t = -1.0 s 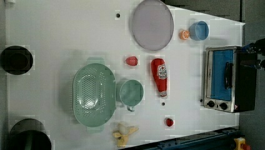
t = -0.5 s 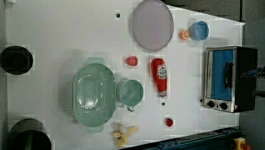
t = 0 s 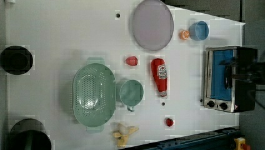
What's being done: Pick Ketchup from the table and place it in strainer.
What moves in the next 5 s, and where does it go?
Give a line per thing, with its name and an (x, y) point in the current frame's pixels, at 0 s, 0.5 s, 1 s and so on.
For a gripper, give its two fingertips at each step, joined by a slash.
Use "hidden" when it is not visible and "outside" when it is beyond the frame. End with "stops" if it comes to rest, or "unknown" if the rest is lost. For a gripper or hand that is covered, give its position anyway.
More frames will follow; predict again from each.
red ketchup bottle: (159, 76) (159, 76) (159, 76) (159, 76) (163, 73) (172, 69) (193, 66) (181, 71) (146, 82) (115, 88) (96, 93)
black robot gripper: (232, 77)/(219, 63) (183, 76)/(199, 73) (166, 77)/(184, 76) (157, 81)/(172, 81) (160, 79)/(173, 79) (168, 76)/(180, 77) (188, 74)/(201, 76) (177, 80)/(190, 81) (142, 90)/(155, 91) (109, 94)/(122, 96) (92, 98)/(109, 99)

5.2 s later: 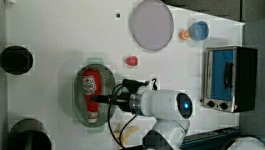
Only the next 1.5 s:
black robot gripper: (91, 99)/(109, 99) (146, 91)/(154, 85) (202, 84)/(199, 70) (233, 80)/(224, 61)

